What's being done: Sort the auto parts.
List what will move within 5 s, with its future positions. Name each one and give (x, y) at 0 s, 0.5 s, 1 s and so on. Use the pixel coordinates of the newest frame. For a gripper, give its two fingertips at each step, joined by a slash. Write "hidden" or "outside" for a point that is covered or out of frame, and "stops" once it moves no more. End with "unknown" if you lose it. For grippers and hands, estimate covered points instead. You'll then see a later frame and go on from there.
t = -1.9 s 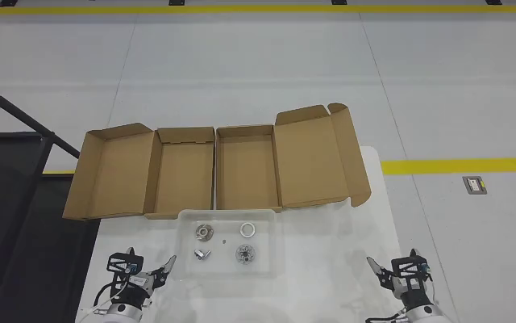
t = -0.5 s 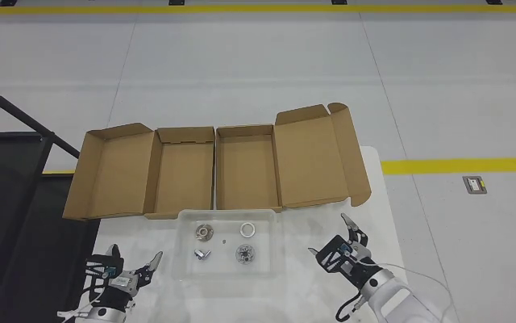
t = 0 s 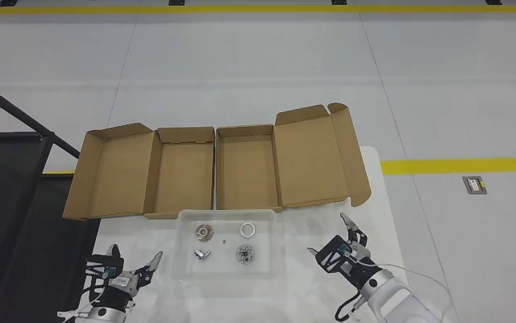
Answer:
round perforated metal hub: (245, 254) (245, 254) (245, 254) (245, 254) (245, 254) (240, 250) (234, 217) (235, 208) (244, 188) (252, 176) (256, 181)
robot's left gripper: (115, 245)/(167, 254) (99, 248)/(153, 248) stops
robot's right gripper: (307, 251)/(346, 212) (247, 251)/(272, 204) (241, 254)/(265, 206) (234, 268)/(250, 222) (237, 272)/(251, 230) (235, 255)/(241, 238) (224, 222)/(230, 203) (223, 218)/(229, 200) (238, 168)/(249, 156) (245, 181)/(256, 170) (241, 191)/(267, 166)

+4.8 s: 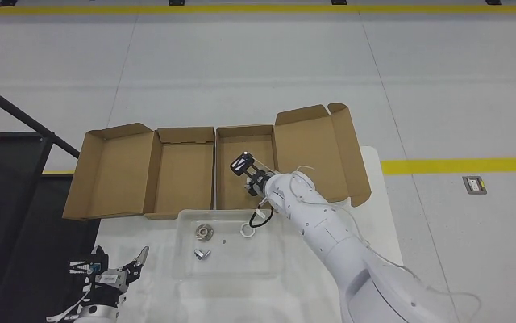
robot's right gripper: (244, 188)/(262, 171) (230, 186)/(258, 156) (212, 213)/(222, 168) (219, 245)/(223, 198) (228, 255)/(234, 204) (232, 263)/(235, 222) (243, 245)/(249, 225) (243, 237)/(256, 221) (246, 233)/(260, 220) (247, 231)/(260, 220) (251, 233)/(251, 233)

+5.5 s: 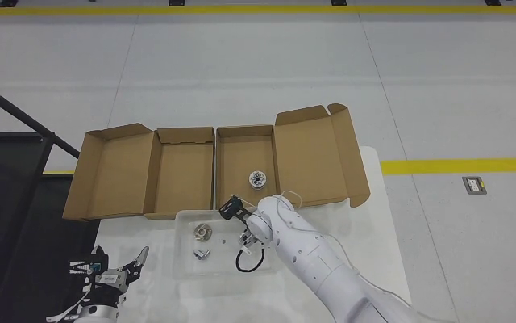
silver metal ring: (246, 234) (225, 221) (215, 199) (225, 183) (233, 187) hidden hidden hidden (239, 182) stops
robot's left gripper: (99, 248)/(153, 248) (99, 248)/(153, 248) (99, 248)/(153, 248) (99, 248)/(153, 248) (99, 248)/(153, 248) (99, 248)/(153, 248) (99, 248)/(153, 248) (88, 222)/(145, 237) (111, 208)/(157, 239) (118, 207)/(162, 239) (154, 201)/(183, 244)
robot's right gripper: (251, 236)/(251, 235) (218, 210)/(219, 209) (215, 206)/(216, 206) (235, 170)/(235, 169) (240, 184)/(240, 183) (233, 185)/(243, 178) (214, 181)/(240, 162) (197, 193)/(220, 159) (210, 224)/(230, 177) (224, 235)/(249, 185) (227, 277)/(245, 208)

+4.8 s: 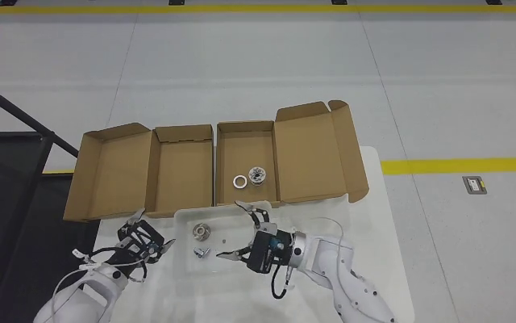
robot's left gripper: (140, 207)/(178, 244) (176, 201)/(188, 251) (178, 200)/(190, 251) (192, 206)/(197, 258) (200, 226)/(198, 254) (200, 219)/(198, 261) (201, 221)/(200, 253) (200, 223)/(201, 245) (202, 224)/(203, 243) (203, 225)/(204, 245) (203, 229)/(203, 236)
robot's right gripper: (218, 258)/(238, 197) (253, 296)/(271, 222) stops

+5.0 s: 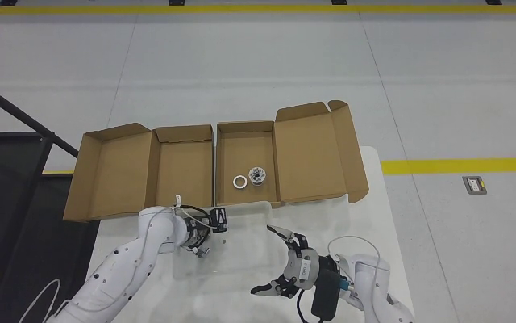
flanged metal bushing: (200, 232) (175, 214) (150, 195) (157, 182) (175, 181) (179, 182) stops
robot's left gripper: (203, 229)/(203, 236) (204, 219)/(206, 227) (149, 192)/(155, 197) (151, 182)/(158, 186) (177, 174)/(182, 179) (161, 151)/(185, 179) (167, 163)/(178, 207) (180, 194)/(181, 246) (204, 221)/(188, 273) (202, 224)/(184, 268) (206, 235)/(192, 267)

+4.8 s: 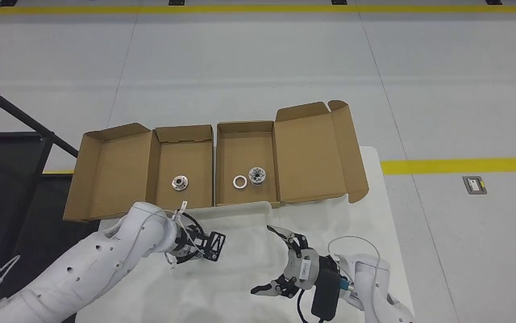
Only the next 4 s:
metal elbow fitting: (202, 253) (202, 253) (202, 252) (198, 242) (191, 221) (182, 199) (178, 178) (186, 183) (192, 187)
robot's left gripper: (206, 234)/(195, 263) (206, 234)/(192, 265) (203, 243)/(197, 257) (205, 239)/(204, 240) (168, 206)/(168, 208) (172, 201)/(172, 203) (178, 182)/(178, 183) (189, 180)/(192, 183) (169, 154)/(193, 182)

